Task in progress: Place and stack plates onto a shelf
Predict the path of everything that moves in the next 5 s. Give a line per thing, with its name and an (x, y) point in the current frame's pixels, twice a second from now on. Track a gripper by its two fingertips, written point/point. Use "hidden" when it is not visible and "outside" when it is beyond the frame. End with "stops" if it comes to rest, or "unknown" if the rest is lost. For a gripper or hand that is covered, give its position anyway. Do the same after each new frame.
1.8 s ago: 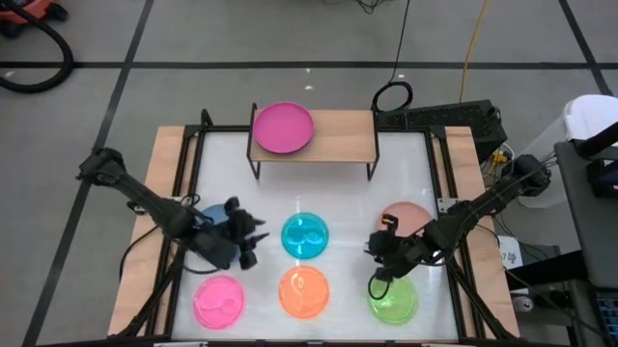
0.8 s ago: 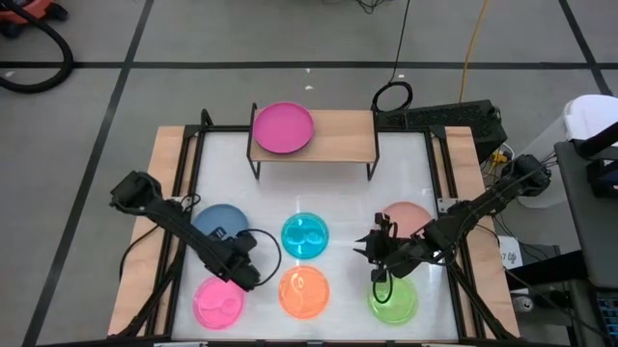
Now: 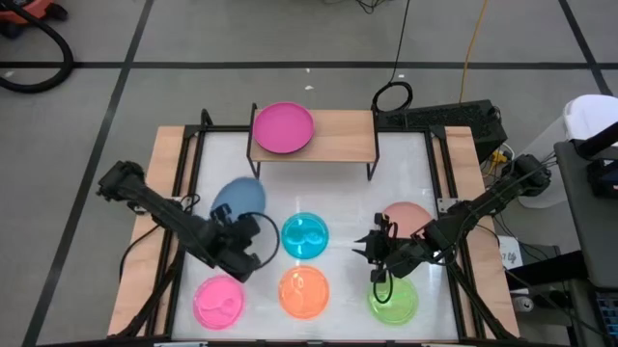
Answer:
blue plate: (238, 204) (262, 166) (286, 127) stops
pale pink plate: (406, 228) (406, 228) (406, 228) (406, 228) (406, 228) (399, 226) (390, 222) (381, 219) (344, 165) (303, 112) (281, 117)
robot's left gripper: (249, 232)/(250, 232) (281, 175)/(282, 177) (284, 152)/(284, 154) (277, 139)/(279, 149) (275, 161)/(279, 171) (288, 213)/(289, 222) (288, 212)/(290, 221) (288, 210)/(289, 218) (266, 210)/(266, 219) stops
robot's right gripper: (352, 249)/(353, 243) (343, 250)/(344, 243) (342, 250)/(342, 243) (342, 250)/(343, 243) (361, 245)/(362, 239) (386, 252)/(388, 248) (384, 250)/(386, 245) (376, 241)/(377, 241) (333, 191)/(333, 191) (293, 140)/(293, 140) (280, 139)/(281, 136)

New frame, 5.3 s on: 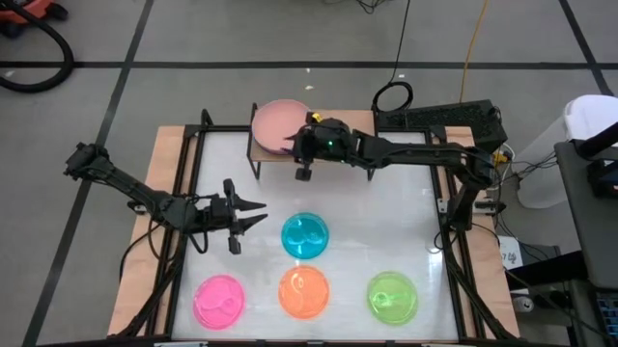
robot's left gripper: (267, 205)/(268, 215) (267, 208)/(268, 217) (266, 210)/(267, 219) (266, 210)/(267, 219) (277, 210)/(279, 218) (287, 214)/(290, 219) (285, 225)/(288, 230) (281, 223)/(285, 227) (283, 223)/(286, 228) (286, 225)/(289, 229) (297, 225)/(297, 225)
robot's right gripper: (282, 147)/(284, 138) (297, 199)/(297, 188) (323, 235)/(323, 226) (327, 236)/(328, 228) (325, 236)/(325, 227) (326, 240)/(326, 231) (328, 236)/(329, 226) (330, 237)/(330, 227) (330, 237)/(330, 227) (330, 237)/(330, 227) (335, 239)/(335, 229)

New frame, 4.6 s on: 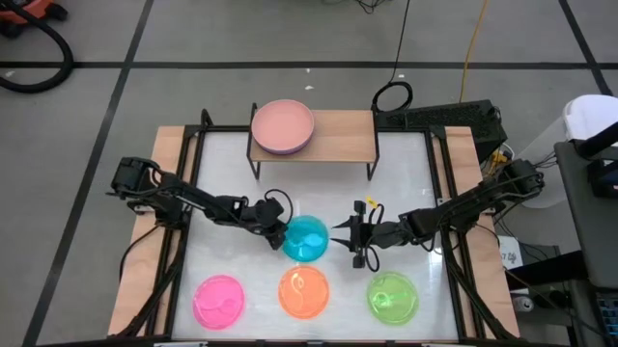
translucent teal plate: (305, 238) (318, 235) (334, 186) (345, 139) (348, 128) (349, 125) (347, 132) (350, 137) stops
robot's left gripper: (287, 227)/(288, 230) (302, 223)/(302, 223) (323, 173)/(323, 173) (320, 109)/(320, 109) (331, 112)/(331, 112) (328, 112)/(328, 112) (324, 111)/(327, 112) (326, 109)/(329, 112) (310, 176)/(310, 180) (284, 228)/(284, 233) (283, 221)/(283, 225)
robot's right gripper: (330, 237)/(330, 227) (340, 240)/(340, 229) (371, 243)/(369, 232) (376, 240)/(374, 229) (377, 240)/(375, 228) (376, 240)/(375, 228) (376, 240)/(375, 229) (376, 241)/(374, 229) (375, 242)/(373, 231) (375, 243)/(372, 232) (366, 265)/(363, 255)

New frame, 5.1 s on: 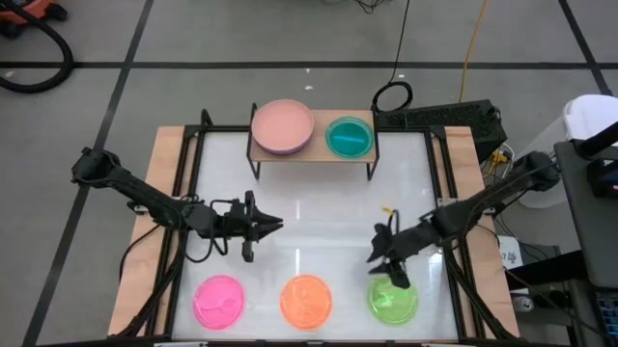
translucent green plate: (392, 298) (392, 298) (392, 298) (388, 299) (363, 278) (346, 203) (344, 137) (343, 127) (347, 132) (349, 137) (349, 137)
robot's right gripper: (368, 272)/(366, 263) (372, 285)/(370, 277) (376, 280)/(375, 272) (377, 277)/(377, 276) (362, 259)/(362, 259) (351, 179)/(351, 179) (371, 115)/(371, 115) (358, 112)/(358, 112) (367, 113)/(367, 113) (368, 116)/(371, 114) (363, 109)/(365, 106)

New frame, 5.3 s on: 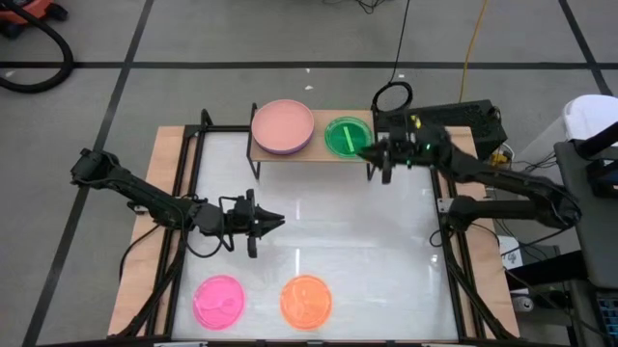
translucent hot pink plate: (218, 302) (218, 302) (218, 302) (218, 302) (218, 302) (218, 302) (218, 302) (218, 302) (229, 302) (253, 290) (296, 243)
robot's left gripper: (285, 217)/(285, 222) (285, 217)/(285, 221) (283, 212)/(284, 215) (265, 212)/(266, 216) (239, 245)/(240, 248) (235, 266)/(235, 269) (231, 274)/(231, 277) (230, 278)/(230, 282) (230, 281)/(230, 281) (255, 270)/(255, 270) (291, 219)/(291, 219)
robot's right gripper: (359, 148)/(360, 144) (366, 183)/(366, 178) (368, 192)/(368, 187) (369, 192)/(368, 188) (369, 198)/(368, 193) (369, 198)/(368, 194) (368, 199)/(367, 194) (368, 199)/(367, 194) (368, 199)/(367, 194) (369, 198)/(368, 193) (380, 201)/(378, 196)

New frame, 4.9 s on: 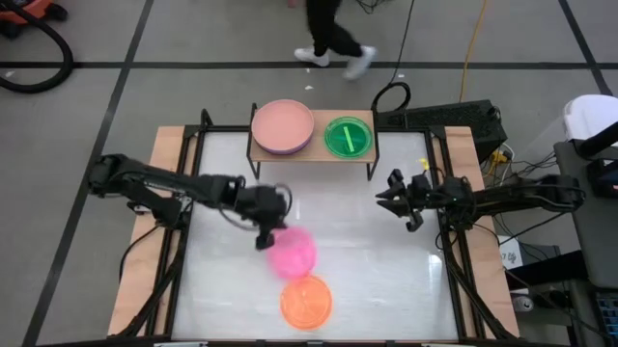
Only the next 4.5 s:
translucent hot pink plate: (291, 253) (333, 180) (354, 136) (353, 132) (351, 126) (348, 132) stops
robot's left gripper: (286, 228)/(286, 228) (313, 156)/(313, 156) (334, 119)/(334, 119) (334, 118)/(334, 118) (329, 107)/(329, 107) (329, 109)/(331, 111) (325, 95)/(327, 98) (289, 149)/(290, 155) (250, 167)/(250, 172) (235, 178)/(235, 182)
robot's right gripper: (377, 200)/(375, 195) (390, 201)/(387, 195) (390, 202)/(387, 196) (390, 205)/(387, 199) (391, 204)/(387, 199) (391, 204)/(387, 198) (389, 205)/(386, 200) (374, 223)/(371, 217) (353, 242)/(352, 235) (340, 258)/(338, 252)

